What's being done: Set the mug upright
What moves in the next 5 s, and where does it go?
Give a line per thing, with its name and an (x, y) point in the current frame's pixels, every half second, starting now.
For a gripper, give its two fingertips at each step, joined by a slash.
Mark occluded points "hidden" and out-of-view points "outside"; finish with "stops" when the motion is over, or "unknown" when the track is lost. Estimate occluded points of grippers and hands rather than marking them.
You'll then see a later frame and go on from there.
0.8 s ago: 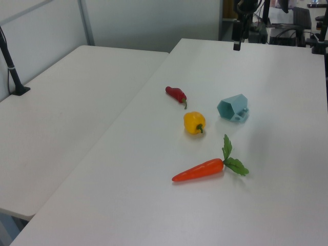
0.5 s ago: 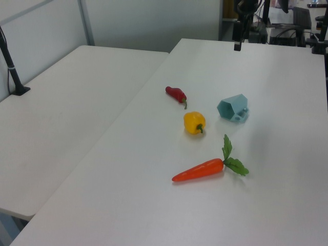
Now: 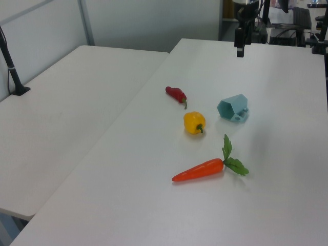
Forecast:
light blue hexagonal mug: (233, 108) (233, 108) (233, 108) (233, 108) (233, 108) (234, 108) (235, 105) (236, 95) (228, 98) (223, 107) (222, 111)
gripper: (247, 45)/(240, 57) (244, 72)/(235, 90) (243, 90)/(233, 110) (240, 94)/(230, 113) (237, 93)/(228, 112) (238, 98)/(233, 110) (239, 97)/(238, 100) (239, 90)/(239, 93) (229, 90)/(229, 92) (222, 102)/(222, 104) (223, 97)/(221, 106)

